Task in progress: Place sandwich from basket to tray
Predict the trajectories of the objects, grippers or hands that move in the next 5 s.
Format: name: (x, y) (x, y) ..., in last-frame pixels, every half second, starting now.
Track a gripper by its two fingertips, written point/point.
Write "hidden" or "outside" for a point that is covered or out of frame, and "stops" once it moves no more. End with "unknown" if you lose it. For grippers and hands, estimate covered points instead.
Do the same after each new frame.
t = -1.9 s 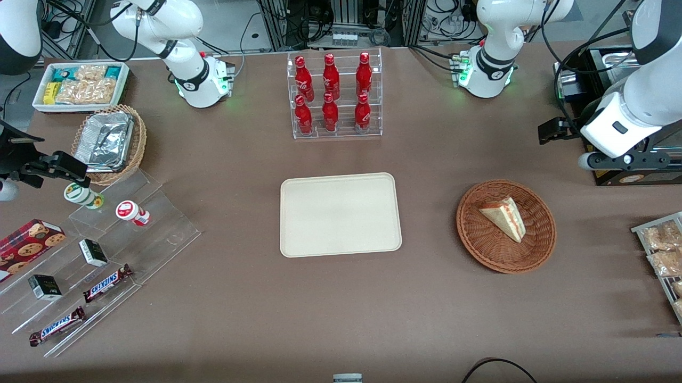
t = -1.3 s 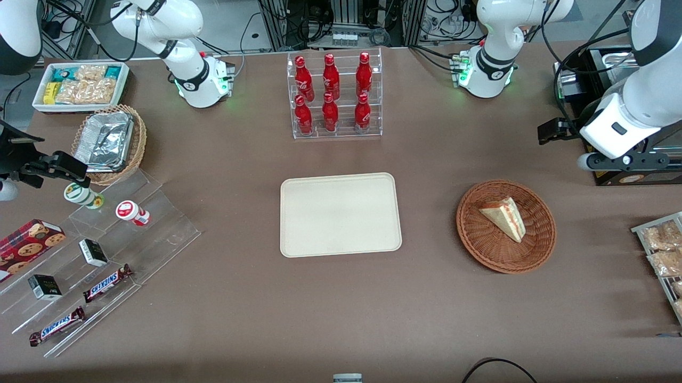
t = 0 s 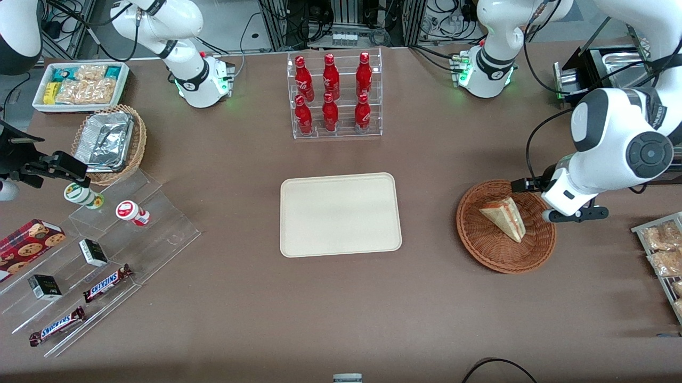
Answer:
triangular sandwich: (505, 217) (505, 217) (505, 217) (505, 217) (505, 217) (505, 217) (506, 214) (507, 206) (485, 202) (436, 200) (400, 205)
gripper: (516, 190)/(549, 186) (506, 204)/(535, 195) (499, 214)/(522, 198) (501, 215)/(522, 197) (498, 217)/(519, 199) (495, 220)/(514, 202) (500, 211)/(507, 204) (509, 197)/(513, 195) (488, 189)/(493, 188) (435, 186)/(440, 185) (390, 194)/(395, 193)

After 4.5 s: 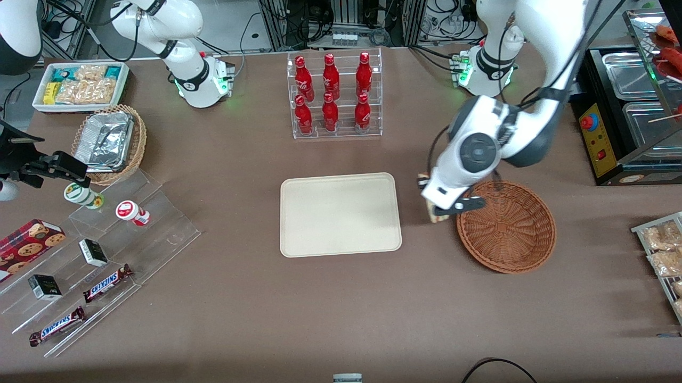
triangular sandwich: (436, 200) (400, 205) (364, 209) (347, 212) stops
gripper: (435, 186)/(440, 185) (390, 194)/(395, 193) (354, 197)/(359, 196) (344, 203)/(349, 202) (343, 202)/(347, 202) (338, 205)/(350, 203) (328, 206)/(356, 201) (331, 199)/(360, 193) (346, 195)/(377, 189) (385, 200)/(418, 191) (437, 204)/(472, 194)

